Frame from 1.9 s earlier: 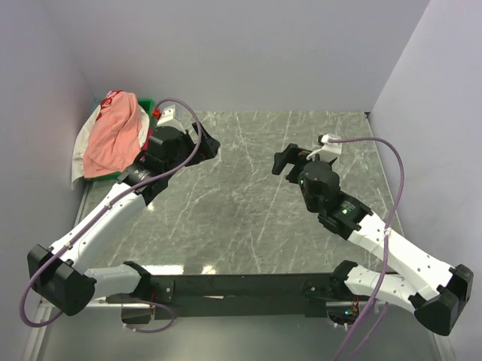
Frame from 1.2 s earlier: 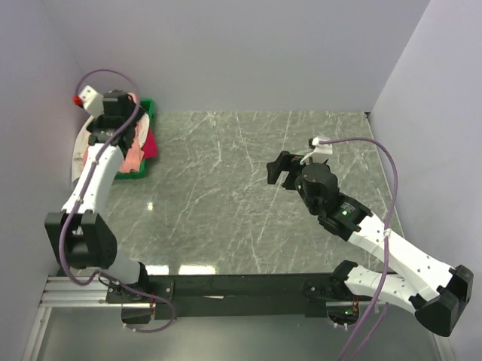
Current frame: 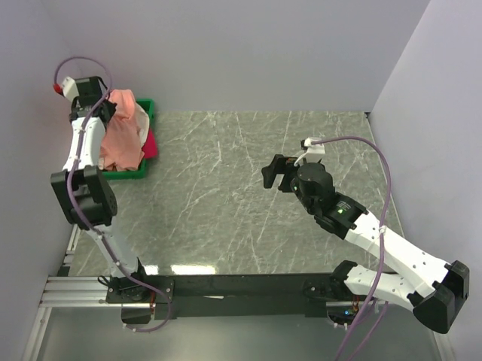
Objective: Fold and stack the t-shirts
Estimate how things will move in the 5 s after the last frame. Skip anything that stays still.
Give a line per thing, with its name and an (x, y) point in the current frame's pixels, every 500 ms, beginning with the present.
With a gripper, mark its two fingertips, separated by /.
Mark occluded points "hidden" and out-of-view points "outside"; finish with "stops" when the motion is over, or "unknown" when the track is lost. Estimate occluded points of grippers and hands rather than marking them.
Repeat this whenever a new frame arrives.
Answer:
salmon pink t-shirt: (118, 135) (191, 106) (232, 157) (239, 173) (239, 172) (239, 172) (245, 171) (257, 173) (246, 174) stops
robot's left gripper: (109, 111)/(109, 111) (171, 68)/(171, 68) (198, 104)/(214, 93) (187, 188)/(199, 178) (201, 192)/(212, 184) (215, 206)/(228, 200) (214, 193)/(215, 193) (181, 148)/(181, 148) (177, 143)/(177, 143) (174, 141)/(174, 141) (174, 140)/(174, 140)
robot's right gripper: (263, 169)/(288, 169) (267, 165)/(292, 166) (278, 161)/(304, 164) (279, 179)/(301, 185) (275, 197)/(295, 204) (276, 200)/(295, 206) (291, 187)/(291, 187) (327, 143)/(327, 143) (314, 154)/(331, 162) (310, 179)/(320, 184) (308, 167)/(318, 173)

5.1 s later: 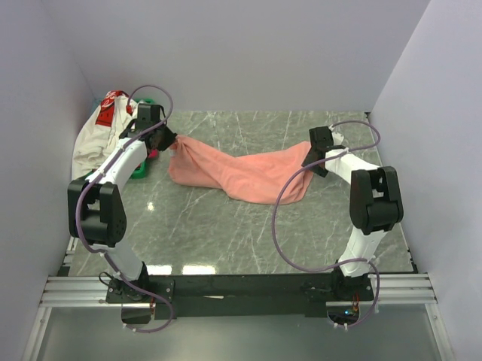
salmon pink t-shirt: (242, 173) (242, 173) (244, 171) (242, 159) (249, 158) (249, 158) (249, 158) (249, 158) (249, 158) (249, 158) (246, 153)
robot's left gripper: (174, 140)/(175, 140) (174, 140)/(175, 139) (174, 143)/(175, 143) (172, 129)/(172, 129) (170, 130)/(179, 122) (176, 160)/(184, 154) (181, 161)/(186, 157) (183, 156)/(187, 153) (180, 162)/(185, 158) (186, 158)/(186, 158) (172, 129)/(172, 129)
robot's right gripper: (308, 168)/(318, 173) (308, 174)/(316, 178) (323, 171)/(323, 171) (352, 138)/(352, 138) (345, 134)/(345, 134) (344, 130)/(344, 130) (344, 130)/(344, 130) (343, 130)/(343, 130) (342, 130)/(342, 130) (342, 130)/(342, 130) (358, 122)/(358, 122)

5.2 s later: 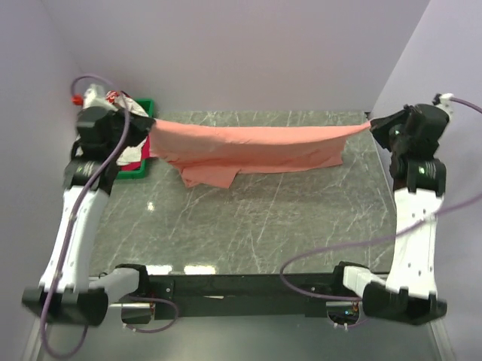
salmon pink t-shirt: (243, 150) (235, 139) (237, 108) (236, 88) (237, 169) (241, 173) (245, 175) (244, 174) (243, 165) stops
robot's left gripper: (153, 119)/(153, 119) (133, 74)/(133, 74) (134, 26)/(134, 26) (140, 71)/(140, 71) (162, 185)/(162, 185) (156, 205)/(156, 205) (162, 217)/(162, 217) (166, 211)/(166, 211) (164, 181)/(164, 181) (166, 171)/(166, 171) (168, 167)/(168, 167)
robot's right gripper: (374, 121)/(374, 121) (390, 100)/(390, 100) (363, 55)/(363, 55) (355, 102)/(355, 102) (332, 194)/(332, 194) (342, 211)/(342, 211) (349, 214)/(349, 214) (348, 205)/(348, 205) (345, 186)/(345, 186) (341, 184)/(341, 184) (338, 174)/(338, 174)

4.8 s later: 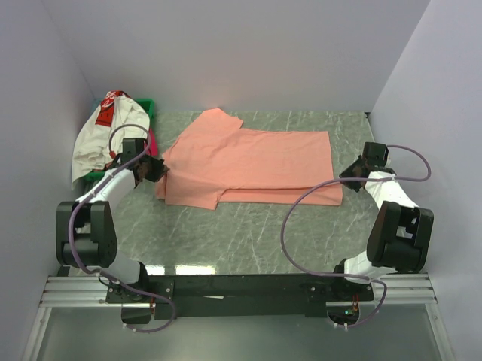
salmon pink t-shirt: (242, 163) (242, 162) (242, 162) (242, 162) (242, 163) (242, 171) (241, 181) stops
robot's left gripper: (167, 169)/(167, 169) (167, 172)/(172, 161) (153, 190)/(160, 172) (160, 202)/(165, 190) (162, 198)/(163, 195) (161, 196)/(161, 196) (158, 219)/(159, 216) (157, 226)/(163, 212) (162, 233)/(167, 227) (164, 229)/(167, 223) (166, 225)/(166, 225)
robot's right gripper: (341, 180)/(341, 180) (334, 170)/(341, 177) (327, 194)/(335, 201) (324, 201)/(330, 208) (326, 199)/(332, 206) (337, 199)/(337, 199) (339, 213)/(340, 215) (293, 208)/(300, 211) (229, 222)/(237, 222) (214, 228)/(222, 227) (213, 229)/(219, 229)

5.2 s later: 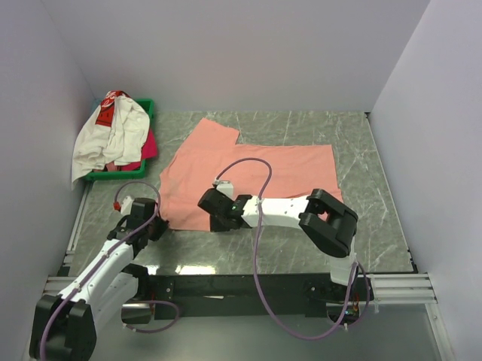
salmon pink t-shirt: (241, 181) (241, 180) (241, 179) (241, 179) (241, 179) (241, 179) (241, 179) (241, 181) (239, 187) (237, 192) (237, 192)
robot's left gripper: (167, 224)/(167, 224) (171, 202)/(171, 202) (175, 183)/(175, 183) (182, 171)/(182, 171) (175, 174)/(185, 159) (163, 207)/(171, 193) (169, 200)/(175, 191) (178, 195)/(184, 185) (174, 208)/(180, 198) (170, 177)/(178, 167) (179, 132)/(192, 126)
robot's right gripper: (215, 228)/(215, 228) (215, 208)/(215, 208) (217, 182)/(217, 182) (224, 178)/(224, 178) (229, 172)/(240, 173) (274, 188)/(284, 192) (303, 190)/(312, 196) (301, 189)/(309, 194) (306, 202)/(315, 208) (303, 176)/(312, 182) (297, 138)/(306, 142)

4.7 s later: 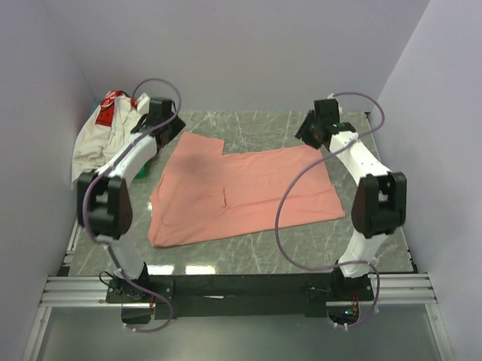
salmon pink t-shirt: (237, 192) (237, 192) (237, 192) (237, 188) (235, 182) (233, 179) (233, 179) (232, 179) (232, 178) (234, 183) (236, 189)
robot's left gripper: (172, 134)/(181, 125) (178, 138)/(193, 133) (182, 136)/(193, 133) (186, 134)/(186, 134) (184, 113)/(184, 113) (184, 111)/(184, 111) (185, 111)/(185, 111) (181, 115)/(181, 115) (177, 113)/(177, 113) (172, 127)/(172, 127) (164, 154)/(164, 154)
robot's right gripper: (297, 138)/(306, 143) (300, 139)/(309, 143) (306, 140)/(315, 143) (310, 140)/(319, 143) (313, 147)/(321, 150) (315, 136)/(321, 140) (316, 144)/(321, 146) (318, 146)/(318, 146) (321, 139)/(321, 139) (326, 154)/(326, 154) (328, 165)/(328, 165)

